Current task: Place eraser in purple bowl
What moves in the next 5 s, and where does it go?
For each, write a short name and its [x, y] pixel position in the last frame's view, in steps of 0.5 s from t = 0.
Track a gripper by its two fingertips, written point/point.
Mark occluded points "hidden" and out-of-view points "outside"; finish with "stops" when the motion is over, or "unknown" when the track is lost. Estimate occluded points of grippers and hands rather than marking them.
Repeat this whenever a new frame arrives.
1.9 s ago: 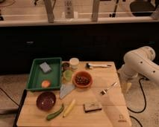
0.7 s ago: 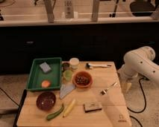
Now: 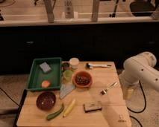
robot's right gripper: [126, 99]/[120, 80] [127, 103]/[120, 83] [126, 108]/[118, 88] [125, 112]/[115, 91] [122, 115]/[112, 94] [120, 115]/[109, 94] [116, 114]/[105, 95] [113, 113]/[102, 95] [110, 113]/[99, 95] [109, 113]/[97, 96] [107, 113]/[96, 97]

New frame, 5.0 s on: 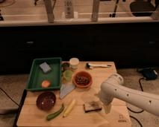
whiteboard eraser: [93, 107] [93, 107] [93, 107] [93, 107] [92, 107] [93, 108] [93, 109] [92, 108] [91, 108] [88, 108] [84, 107]
robot's right gripper: [107, 113]/[96, 97] [105, 113]/[94, 97] [104, 114]/[93, 98] [103, 114]/[93, 100] [100, 109]/[96, 104] [99, 107]/[97, 106] [100, 107]/[99, 105] [100, 106]/[99, 105] [98, 106]/[97, 104] [96, 105]/[94, 103] [92, 104]/[91, 102]

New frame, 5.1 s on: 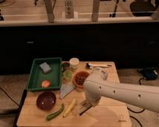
whiteboard eraser: [84, 107] [80, 108] [77, 109] [74, 110] [73, 111] [72, 112] [72, 113] [72, 114] [73, 115] [73, 116] [74, 116]
robot's right gripper: [91, 104]/[90, 102] [88, 104]/[86, 103] [85, 105]/[83, 103] [81, 106]/[80, 104] [80, 106]/[78, 105] [80, 108]/[77, 105] [80, 110]/[76, 106] [81, 110]/[77, 107] [80, 110]/[79, 108] [81, 111]/[79, 109] [82, 112]/[79, 109]

